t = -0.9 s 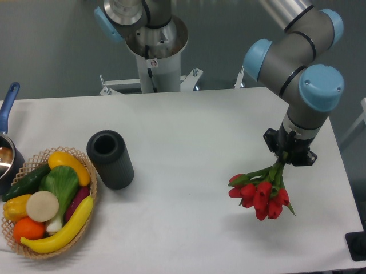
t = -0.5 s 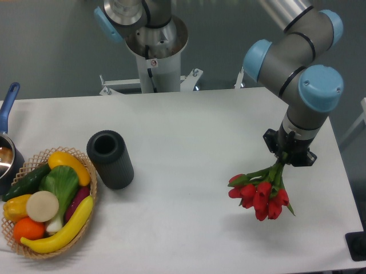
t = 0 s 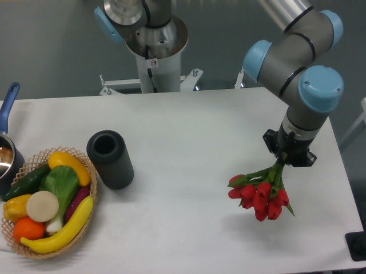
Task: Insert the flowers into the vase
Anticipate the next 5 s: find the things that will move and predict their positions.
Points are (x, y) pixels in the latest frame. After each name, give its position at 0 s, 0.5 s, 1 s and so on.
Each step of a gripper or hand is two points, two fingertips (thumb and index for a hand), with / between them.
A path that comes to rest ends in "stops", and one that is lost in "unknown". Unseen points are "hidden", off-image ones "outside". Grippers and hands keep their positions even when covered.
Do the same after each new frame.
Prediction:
red tulip bouquet: (262, 190) (254, 199) (248, 209) (237, 209) (203, 176) (159, 123) (115, 93) (101, 89) (100, 96) (100, 103) (101, 112)
gripper: (281, 164)/(279, 162) (272, 170)/(270, 169) (256, 181)/(254, 180) (246, 188)/(244, 187) (206, 183)/(203, 181) (166, 148)/(163, 146) (115, 125)/(113, 122) (103, 120)/(101, 117) (104, 124)/(101, 121) (103, 128)/(101, 124) (104, 134)/(102, 131)

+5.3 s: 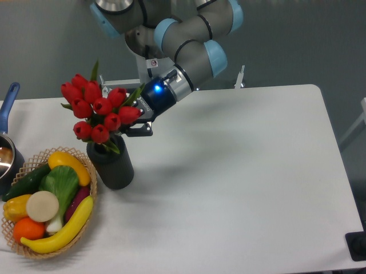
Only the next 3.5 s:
red tulip bouquet: (101, 117) (100, 135) (99, 136) (97, 133) (97, 134) (97, 134) (96, 133) (95, 131)
human hand: outside outside outside outside outside outside (79, 230)/(94, 223) (89, 162)/(114, 151)
gripper: (105, 137)/(101, 132) (111, 145)/(103, 134) (113, 147)/(102, 132) (124, 148)/(104, 121) (150, 140)/(125, 116) (192, 133)/(162, 115) (231, 136)/(202, 123) (263, 130)/(234, 119)

